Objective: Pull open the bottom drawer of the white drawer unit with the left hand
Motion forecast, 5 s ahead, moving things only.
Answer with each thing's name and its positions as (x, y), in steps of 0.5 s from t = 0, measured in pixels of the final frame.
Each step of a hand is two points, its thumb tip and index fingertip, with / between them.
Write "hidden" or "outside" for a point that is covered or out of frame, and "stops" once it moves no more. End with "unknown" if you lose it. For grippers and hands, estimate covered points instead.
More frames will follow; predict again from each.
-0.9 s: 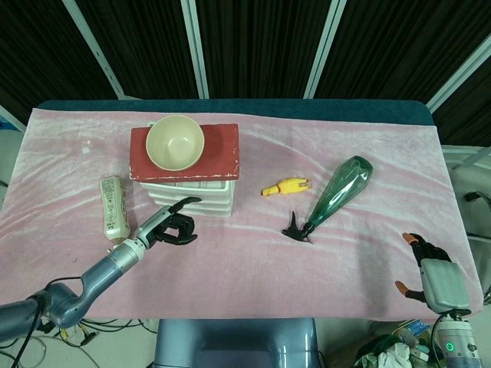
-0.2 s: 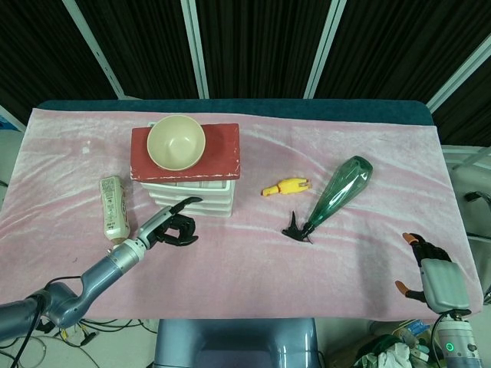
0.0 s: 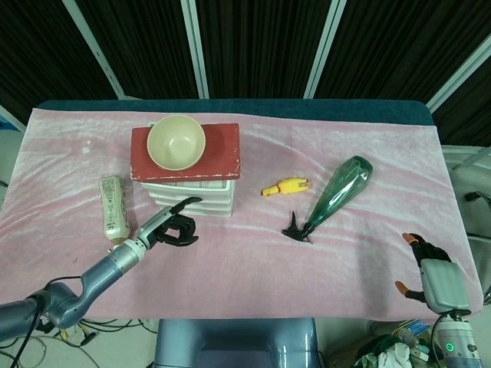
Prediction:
translucent plastic drawer: (192, 188) (192, 188) (192, 188) (192, 188) (191, 189) (190, 191) (190, 193) (189, 197) (189, 201) (189, 204) (188, 211)
left robot hand: (198, 238)/(203, 199) (199, 242)/(203, 200) (198, 248)/(203, 204) (197, 247)/(202, 203) (196, 251)/(202, 206) (196, 255)/(201, 210) (194, 261)/(201, 215) (193, 267)/(201, 221) (193, 272)/(203, 225) (191, 277)/(202, 229) (190, 283)/(203, 236)

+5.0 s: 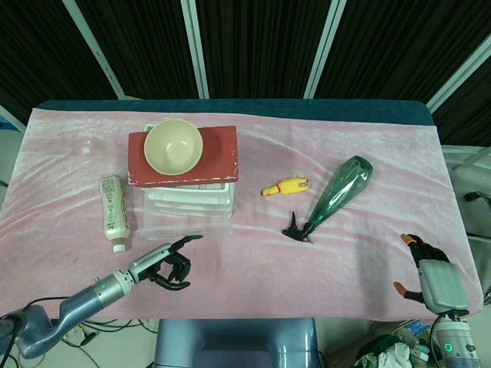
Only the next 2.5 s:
left robot hand: (190, 283)/(203, 236) (190, 287)/(203, 239) (189, 291)/(204, 243) (182, 309)/(203, 261) (136, 303)/(153, 253) (67, 274)/(53, 228)

